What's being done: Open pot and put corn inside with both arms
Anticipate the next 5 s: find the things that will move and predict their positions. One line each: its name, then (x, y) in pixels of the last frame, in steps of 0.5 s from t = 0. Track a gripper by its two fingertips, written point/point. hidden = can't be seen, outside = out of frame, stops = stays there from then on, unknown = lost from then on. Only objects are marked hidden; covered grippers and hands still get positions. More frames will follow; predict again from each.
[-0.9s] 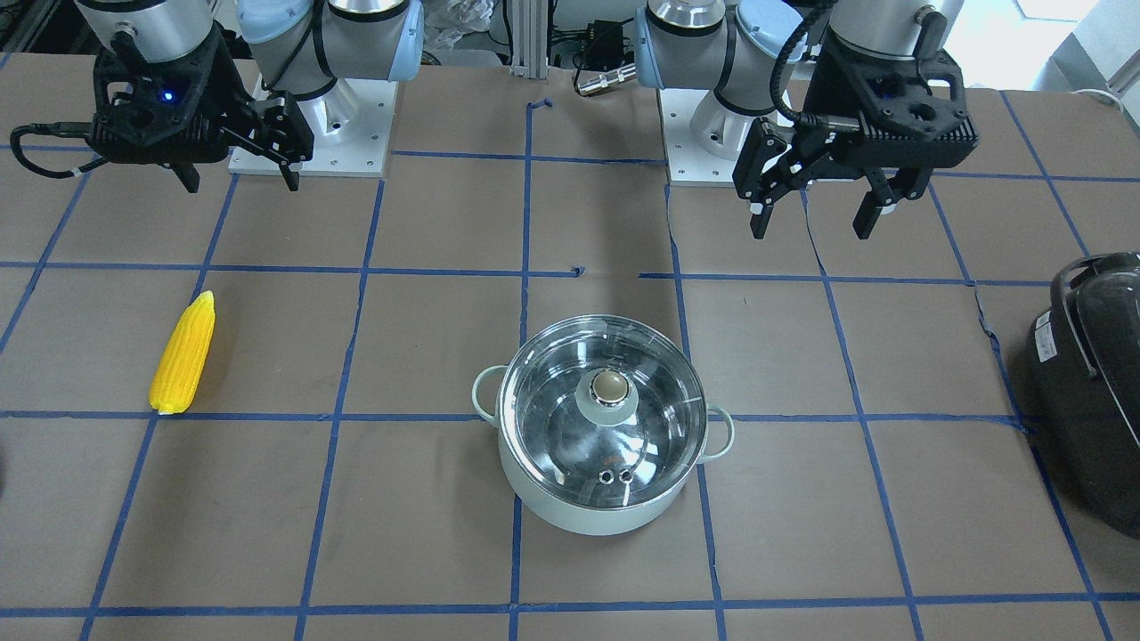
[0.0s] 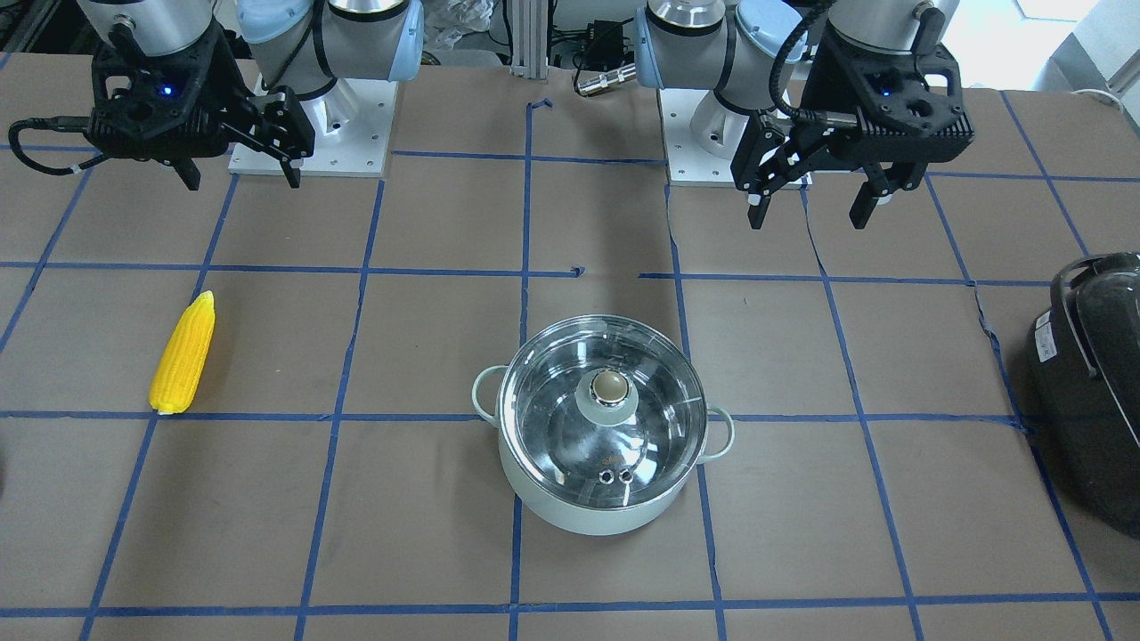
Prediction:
yellow corn cob: (183, 353) (183, 353) (183, 353) (183, 353) (183, 353) (183, 353) (183, 353) (183, 353) (183, 353) (175, 356) (160, 361)
glass lid with knob: (604, 408) (604, 408) (604, 408) (604, 408) (604, 408) (604, 408) (604, 408) (600, 406) (597, 405) (617, 399) (655, 390)
robot's left gripper: (850, 225)/(757, 225) (849, 218)/(756, 218) (844, 217)/(752, 216) (841, 218)/(749, 217) (800, 270)/(712, 273) (676, 367)/(595, 372) (645, 394)/(570, 398) (628, 400)/(566, 401) (620, 396)/(572, 397) (620, 389)/(579, 389) (651, 373)/(608, 372)
robot's right gripper: (294, 184)/(202, 185) (295, 182)/(203, 184) (294, 182)/(201, 184) (297, 191)/(206, 193) (231, 230)/(146, 223) (175, 320)/(101, 305) (202, 341)/(136, 326) (214, 347)/(152, 332) (218, 359)/(157, 345) (212, 367)/(160, 355) (195, 371)/(165, 363)

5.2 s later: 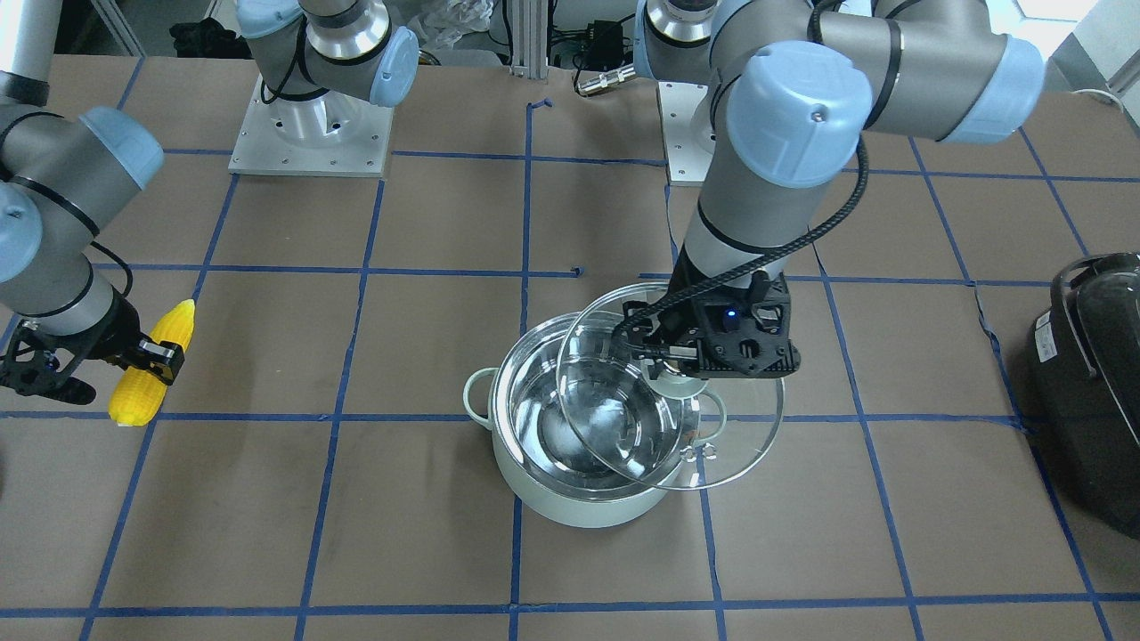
yellow corn cob: (153, 363) (250, 379) (355, 393) (480, 405) (577, 419) (583, 437) (594, 430) (605, 422) stops
glass lid with knob: (672, 386) (798, 400) (891, 411) (884, 415) (877, 419) stops
robot's left gripper: (700, 372)/(656, 371) (849, 391)/(806, 389) (927, 410)/(889, 405) (907, 413)/(874, 409) (904, 415)/(864, 410) (921, 410)/(855, 400) (924, 375)/(851, 365) (864, 294)/(781, 290) (801, 209)/(715, 212) (794, 190)/(707, 189) (815, 206)/(725, 202)
robot's right gripper: (173, 377)/(141, 369) (219, 394)/(179, 388) (403, 387)/(368, 387) (548, 402)/(518, 406) (588, 402)/(560, 407) (614, 398)/(552, 410) (556, 398)/(473, 407) (372, 352)/(279, 350) (304, 265)/(212, 256) (312, 225)/(223, 219) (315, 216)/(226, 210)

